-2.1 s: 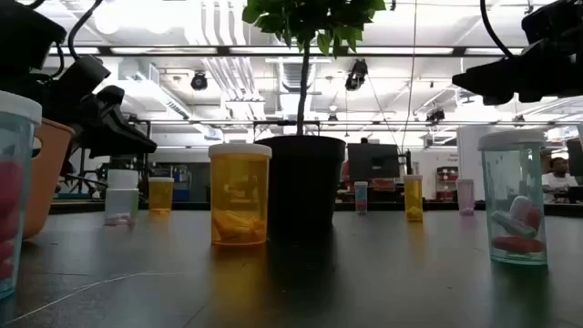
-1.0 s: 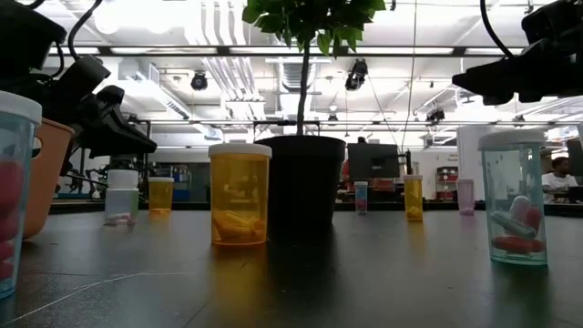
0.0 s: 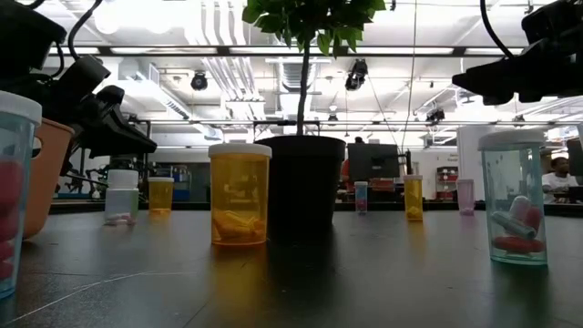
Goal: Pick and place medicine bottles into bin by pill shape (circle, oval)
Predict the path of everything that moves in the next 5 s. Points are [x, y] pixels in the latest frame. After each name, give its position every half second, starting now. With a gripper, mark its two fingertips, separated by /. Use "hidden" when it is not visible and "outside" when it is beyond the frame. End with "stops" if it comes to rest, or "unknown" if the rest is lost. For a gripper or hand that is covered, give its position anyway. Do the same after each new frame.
left gripper: [154, 149]/[156, 145] [156, 144]/[158, 140] [164, 122]/[165, 118] [167, 109]/[168, 105] [168, 101]/[169, 96] [174, 85]/[174, 81] [187, 85]/[186, 81] [169, 130]/[165, 129] [174, 159]/[158, 160] [175, 168]/[156, 168] [175, 174]/[155, 172]
right gripper: [453, 81]/[454, 77] [453, 81]/[456, 73] [452, 79]/[464, 58] [452, 79]/[464, 59] [452, 75]/[463, 51] [452, 51]/[461, 30] [453, 46]/[461, 27] [453, 46]/[461, 27] [452, 48]/[460, 30] stops

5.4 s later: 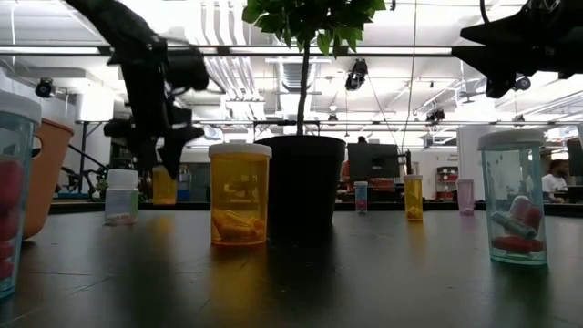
small amber pill bottle: [165, 185] [152, 101] [122, 2] hidden hidden hidden hidden hidden hidden hidden hidden
left gripper: [174, 179]/[154, 176] [164, 92]/[139, 90] outside outside outside outside outside outside outside outside outside
right gripper: [452, 51]/[460, 33] [460, 33]/[472, 6] outside outside outside outside outside outside outside outside outside

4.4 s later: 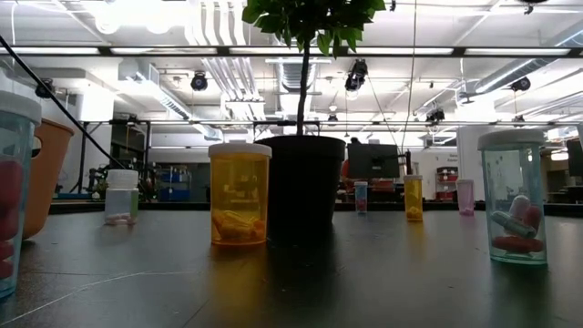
plant in black pot: [307, 119] [307, 119] [307, 119] [307, 119] [307, 119] [307, 119] [309, 119] [320, 117] [329, 116] stops
right gripper: outside outside outside outside outside [466, 31]/[461, 26] [442, 56]/[435, 47] [443, 87]/[433, 80] [459, 111]/[452, 107] [455, 131]/[460, 128] [452, 151]/[468, 148]

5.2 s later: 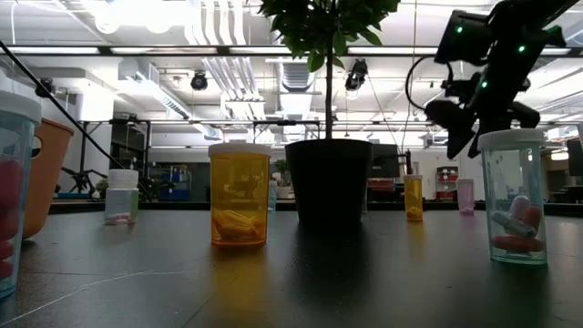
pink pill bottle: [465, 197] [465, 197] [465, 197] [463, 180] [471, 119] [457, 22] hidden hidden hidden hidden hidden
right gripper: [450, 159]/[471, 157] [452, 171]/[471, 169] [454, 184]/[472, 181] [453, 173]/[469, 169] [462, 103]/[480, 106] outside outside outside outside outside outside

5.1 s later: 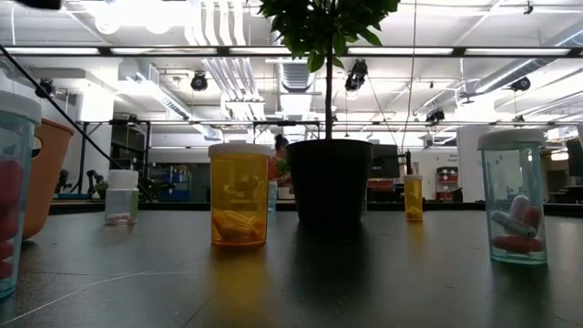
clear pill bottle with white cap: [122, 198] [122, 198] [122, 198] [122, 198] [122, 198] [122, 198] [122, 198] [122, 198] [122, 198] [122, 198] [138, 169]
left gripper: outside outside outside outside [71, 73]/[76, 73] [127, 125]/[132, 126] [129, 142]/[130, 144] [131, 160]/[128, 163] [128, 177]/[124, 180] [125, 183]/[122, 184] [139, 151]/[136, 152]

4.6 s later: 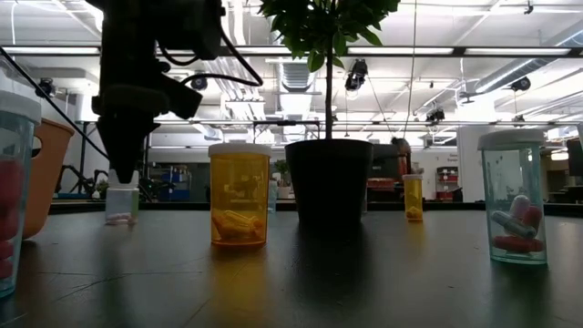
clear pill bottle with white cap: [122, 198] [142, 161] hidden hidden hidden hidden hidden hidden hidden hidden hidden
left gripper: [125, 183]/[122, 184] [143, 143]/[139, 144] outside outside outside outside outside outside outside outside outside

